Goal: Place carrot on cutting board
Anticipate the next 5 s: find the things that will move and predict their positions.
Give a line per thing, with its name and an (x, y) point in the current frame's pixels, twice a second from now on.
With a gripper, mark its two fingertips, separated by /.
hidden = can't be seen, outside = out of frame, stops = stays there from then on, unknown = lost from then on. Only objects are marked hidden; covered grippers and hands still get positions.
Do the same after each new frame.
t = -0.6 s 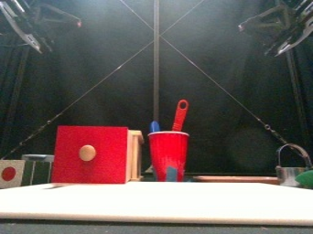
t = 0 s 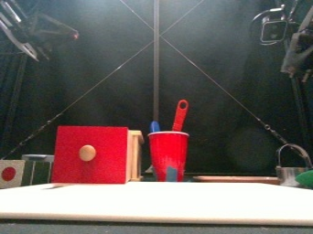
orange toy carrot with green top: (307, 179) (307, 179) (307, 179) (307, 179) (298, 178) (255, 172) (211, 167) (202, 169) (202, 173) stops
robot's right gripper: (297, 70)/(297, 70) outside outside outside outside (303, 137)/outside (180, 147)/(217, 159) (185, 155)/(224, 165) (184, 157)/(230, 169) (183, 156)/(230, 167) (172, 117)/(212, 132)

